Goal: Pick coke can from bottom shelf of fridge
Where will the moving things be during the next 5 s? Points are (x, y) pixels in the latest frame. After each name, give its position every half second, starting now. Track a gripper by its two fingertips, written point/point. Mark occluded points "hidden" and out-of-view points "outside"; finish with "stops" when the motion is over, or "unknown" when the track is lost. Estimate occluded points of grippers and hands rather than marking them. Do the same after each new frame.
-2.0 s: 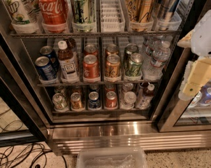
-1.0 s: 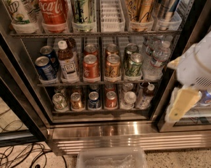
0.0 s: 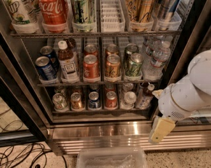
robot gripper: (152, 142)/(153, 93) (146, 151)/(146, 102) (137, 152)/(139, 106) (128, 151)/(132, 107) (121, 147)/(128, 106) (119, 148)/(127, 109) (116, 150)/(126, 111) (109, 145)/(127, 110) (104, 139)/(128, 109) (101, 134)/(129, 108) (100, 131)/(130, 110)

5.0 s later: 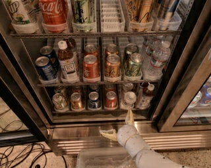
robot gripper: (100, 131)/(130, 110) (100, 130)/(128, 110) (101, 126)/(125, 109) (103, 121)/(123, 107) (103, 119)/(123, 106) (101, 114)/(120, 103) (101, 110)/(119, 100) (102, 108)/(119, 100) (102, 107)/(120, 99) (103, 105)/(121, 98) (103, 105)/(120, 98)

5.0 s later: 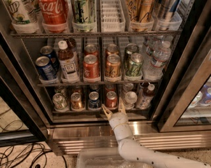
robot gripper: (103, 105)/(120, 98) (102, 104)/(119, 98) (101, 104)/(119, 97) (101, 103)/(118, 97) (102, 102)/(118, 97) (103, 102)/(118, 97) (103, 101)/(118, 97) stops

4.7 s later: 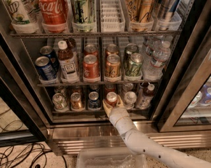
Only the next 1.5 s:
robot gripper: (104, 100)/(118, 95) (103, 100)/(118, 95) (102, 102)/(116, 95) (100, 104)/(115, 97)

